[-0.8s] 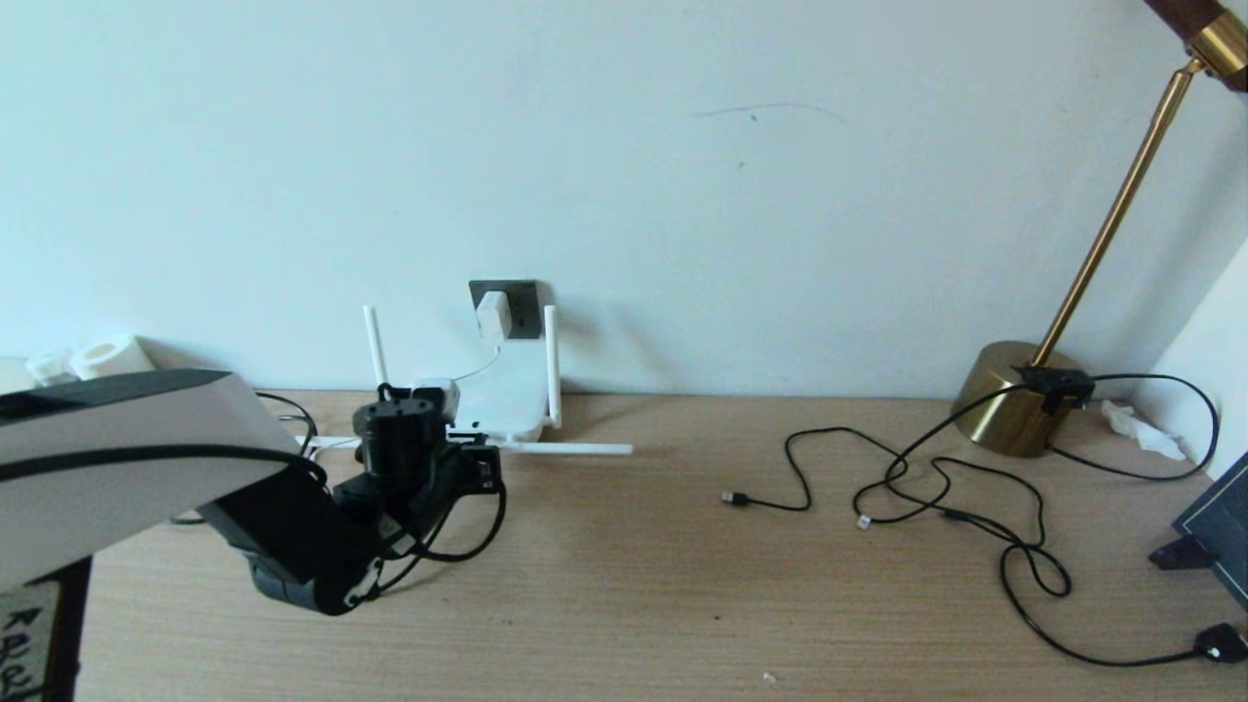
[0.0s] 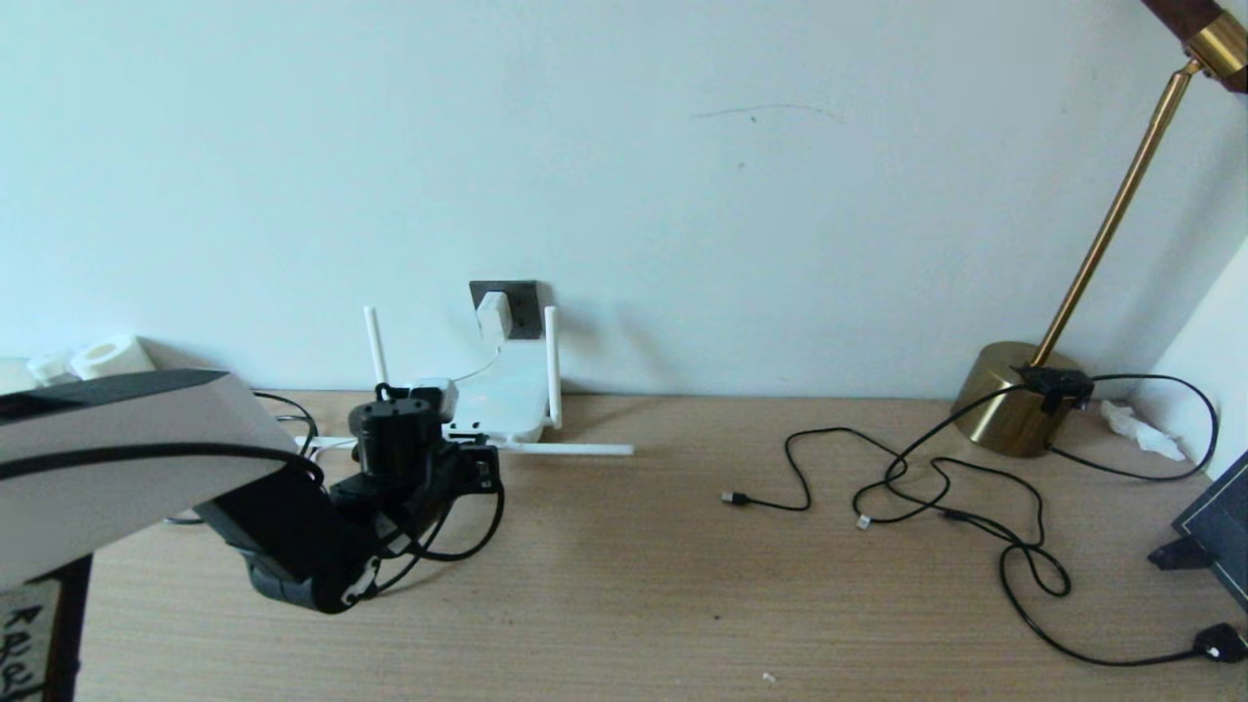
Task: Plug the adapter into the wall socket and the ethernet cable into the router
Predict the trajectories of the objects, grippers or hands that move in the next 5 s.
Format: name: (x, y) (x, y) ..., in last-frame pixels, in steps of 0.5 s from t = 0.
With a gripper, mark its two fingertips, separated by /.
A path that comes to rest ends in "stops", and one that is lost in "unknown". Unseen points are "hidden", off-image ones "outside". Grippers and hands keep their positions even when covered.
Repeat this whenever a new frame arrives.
robot's left gripper: (467, 439)/(471, 439) (468, 441)/(472, 442) (468, 443)/(472, 443) (469, 445)/(473, 445) (469, 445)/(473, 445) (471, 443)/(475, 443) (473, 441)/(477, 441) (475, 439)/(479, 439) (466, 440)/(486, 440) (444, 451)/(500, 454) (423, 480)/(502, 490)

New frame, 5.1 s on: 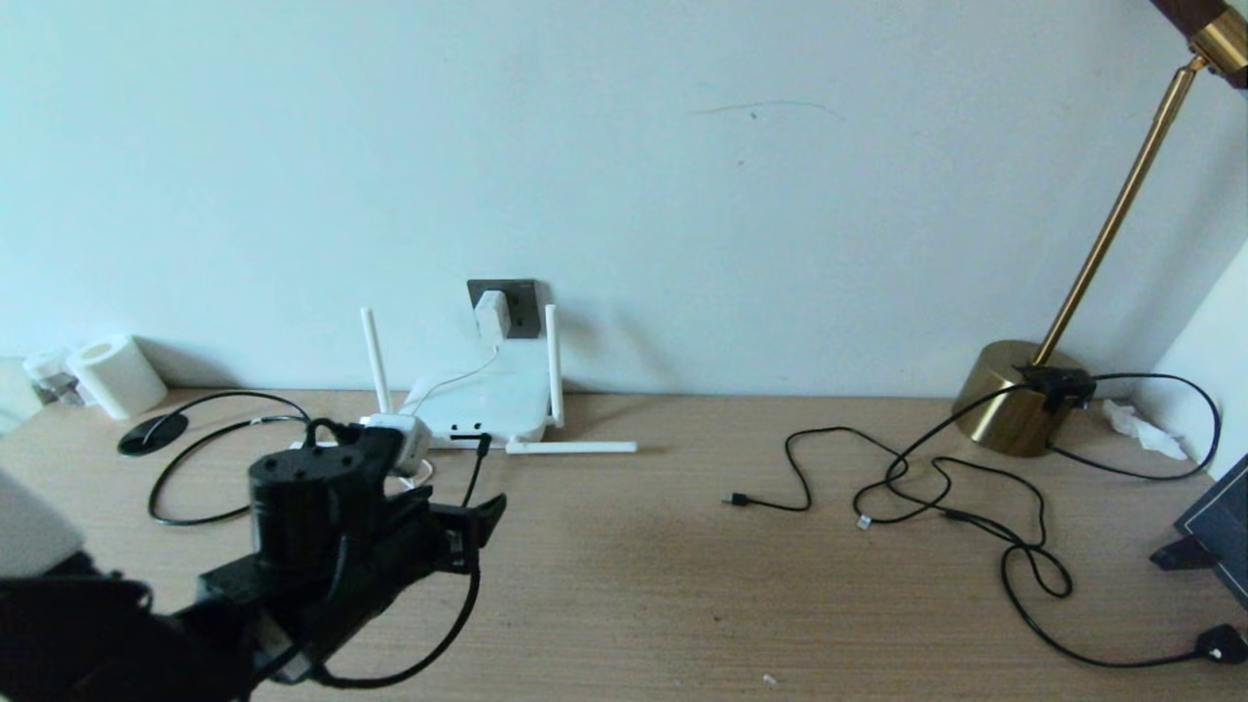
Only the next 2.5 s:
robot's left gripper: (421, 483)/(493, 494) (337, 478)/(341, 479) (28, 603)/(34, 603) outside outside outside

